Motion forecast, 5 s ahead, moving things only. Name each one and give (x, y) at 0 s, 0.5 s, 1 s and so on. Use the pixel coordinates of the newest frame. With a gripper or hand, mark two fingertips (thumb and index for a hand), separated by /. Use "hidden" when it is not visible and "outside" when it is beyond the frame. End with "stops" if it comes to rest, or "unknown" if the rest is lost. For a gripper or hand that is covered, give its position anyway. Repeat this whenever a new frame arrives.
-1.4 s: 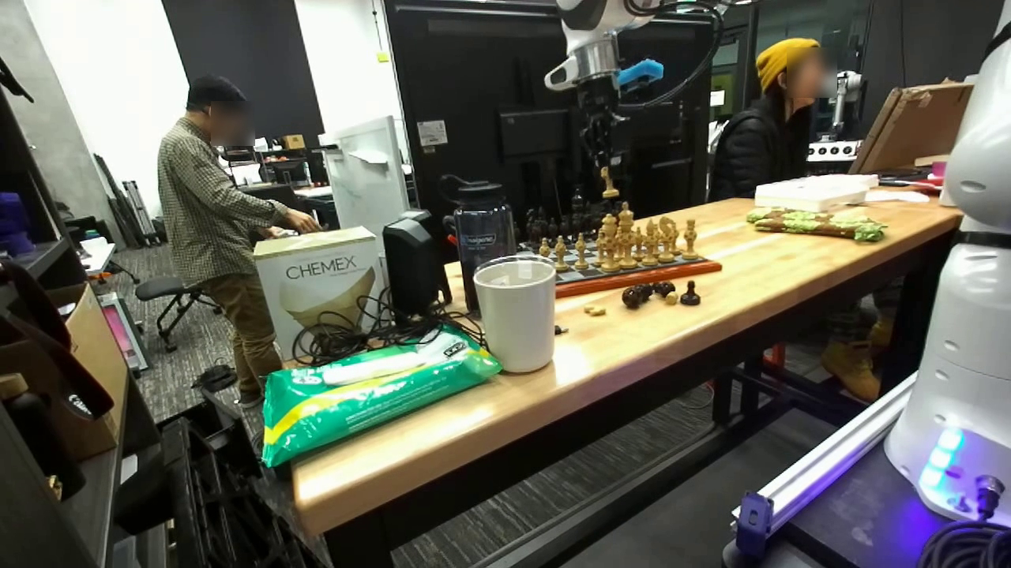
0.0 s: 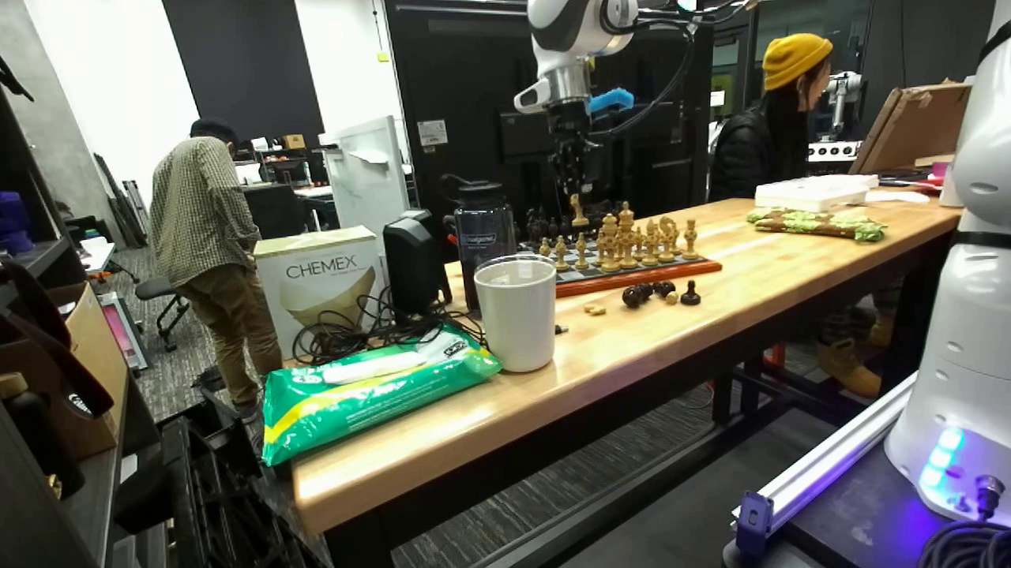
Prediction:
light wooden chess pawn: (578, 211) (579, 223) (580, 235) (580, 239) (580, 243) (581, 248) (583, 249) (583, 252) stops
human hand on the left: outside outside outside outside (147, 298)/(142, 305) (137, 285)/(139, 291) (62, 156)/(54, 155) (14, 66)/(5, 60) outside (24, 136)/(17, 131) (28, 125)/(24, 119)
human hand on the right: outside outside outside outside outside (123, 87)/(117, 77) outside outside outside (118, 185)/(112, 188) (122, 193)/(116, 196)
gripper: (577, 209)/(586, 208) (580, 223)/(589, 222) (578, 233)/(587, 234) (579, 237)/(588, 238) (580, 241)/(590, 242) (582, 245)/(592, 246) (583, 247)/(594, 248) (584, 248)/(594, 248) (583, 249)/(594, 250) stops

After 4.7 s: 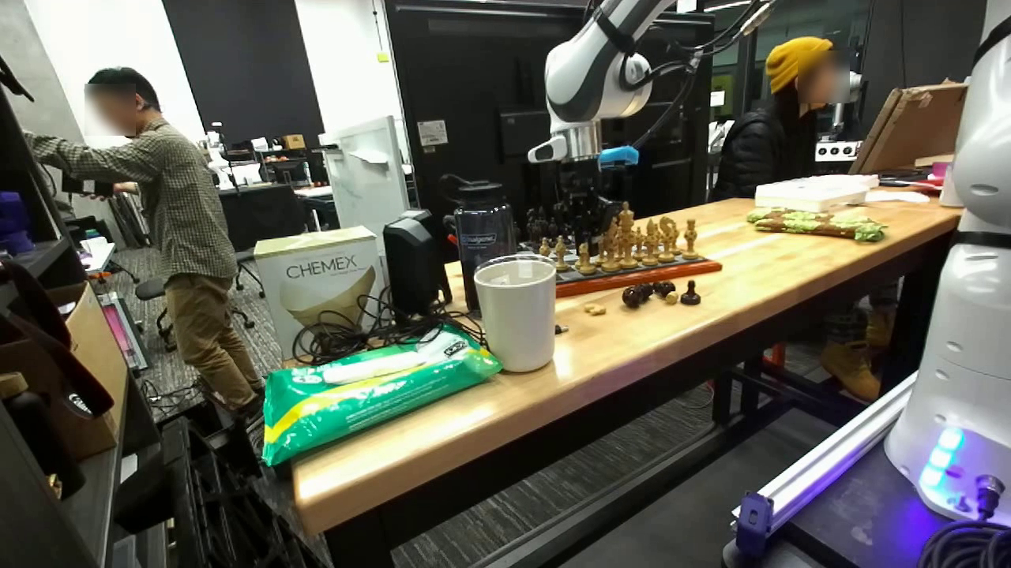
human hand on the left: (24, 136)/(17, 131) (31, 116)/(29, 109) (40, 112)/(38, 104) (42, 108)/(42, 99) (45, 109)/(44, 100) (53, 153)/(49, 147) (81, 258)/(75, 259) (128, 350)/(131, 361) (152, 301)/(156, 309) (129, 300)/(127, 309) (94, 236)/(88, 239)
human hand on the right: (118, 185)/(112, 188) (126, 201)/(120, 204) (136, 204)/(130, 207) (138, 204)/(131, 207) (140, 204)/(134, 207) (140, 204)/(133, 207) (134, 202)/(128, 205) outside outside (104, 66)/(98, 55) outside
gripper: (583, 256)/(594, 257) (582, 256)/(597, 257) (584, 256)/(596, 257) (583, 255)/(599, 256) (582, 255)/(598, 256) (581, 251)/(596, 252) (583, 227)/(600, 227) (581, 151)/(608, 147) (596, 122)/(618, 119) (597, 139)/(598, 145) (600, 144)/(599, 151)

